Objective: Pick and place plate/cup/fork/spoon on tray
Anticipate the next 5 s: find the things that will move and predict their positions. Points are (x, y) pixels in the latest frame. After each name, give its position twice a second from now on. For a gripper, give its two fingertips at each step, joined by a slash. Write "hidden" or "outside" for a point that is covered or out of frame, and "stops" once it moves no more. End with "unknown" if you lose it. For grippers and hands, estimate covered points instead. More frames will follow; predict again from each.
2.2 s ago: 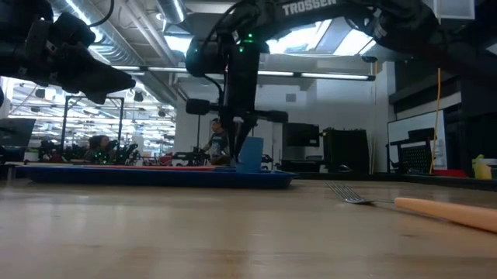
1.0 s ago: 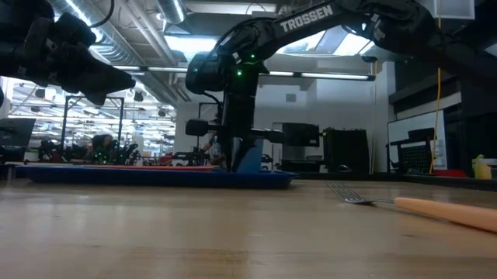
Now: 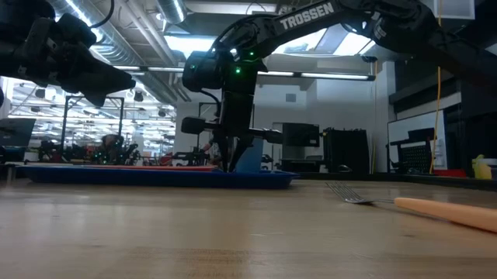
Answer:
right gripper: (225, 172)/(231, 172) (228, 173)/(234, 173) (230, 173)/(237, 173) (238, 136)/(245, 136) (281, 47)/(292, 50) (361, 136)/(378, 133) (390, 174)/(405, 174) (395, 174)/(409, 174) (392, 166)/(406, 165) (389, 157)/(403, 157) (397, 191)/(412, 192)

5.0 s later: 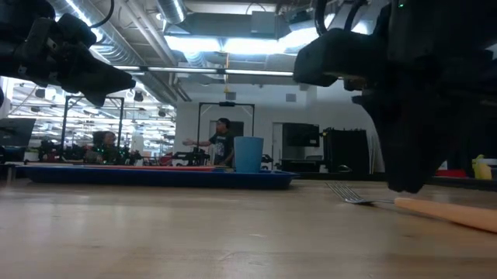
fork with orange handle: (432, 208) (432, 208) (432, 208) (432, 208) (432, 208) (432, 208) (434, 208) (433, 209) (417, 198) (324, 140) (282, 146)
right gripper: (397, 191)/(412, 192) (401, 191)/(417, 192) (390, 188)/(408, 190) (379, 185)/(398, 187) (374, 183)/(396, 186) (392, 194)/(421, 195) (409, 209)/(440, 206) (413, 216)/(443, 211) (384, 201)/(405, 197) (300, 142)/(316, 138) (268, 147)/(280, 144)

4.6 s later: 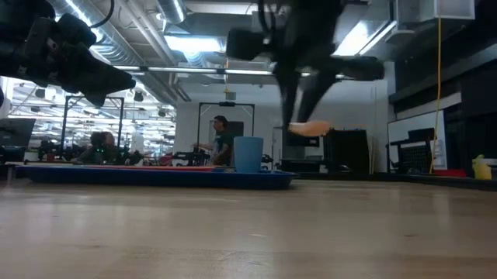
fork with orange handle: (304, 129) (277, 150) (256, 166) (259, 163) hidden hidden hidden hidden hidden hidden hidden
right gripper: (285, 130)/(300, 126) (264, 151)/(276, 149) (248, 169)/(257, 167) (249, 171)/(259, 170) (246, 169)/(256, 169) (249, 135)/(258, 136) (224, 81)/(231, 85) (215, 75)/(221, 78) (296, 87)/(302, 90) (376, 98)/(382, 102) (383, 76)/(389, 79)

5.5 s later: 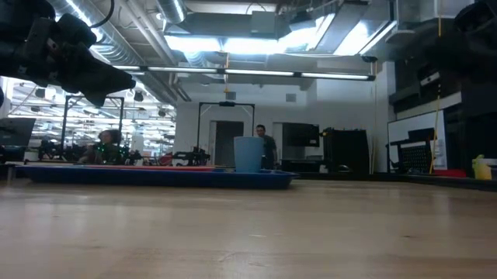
left gripper: (134, 84)/(130, 78) (134, 84)/(130, 78) (134, 84)/(130, 78) (132, 84)/(128, 78) (123, 81)/(120, 77) stops
right gripper: (391, 53)/(396, 57) (411, 53)/(415, 57) (423, 53)/(427, 57) stops

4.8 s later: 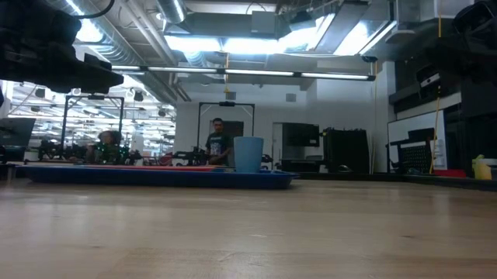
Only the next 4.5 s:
right gripper: (423, 53)/(427, 57) (423, 53)/(427, 57) (423, 53)/(427, 57) (423, 53)/(427, 57) (422, 52)/(426, 56) (418, 50)/(422, 54) (415, 48)/(419, 53) (413, 46)/(418, 51) stops

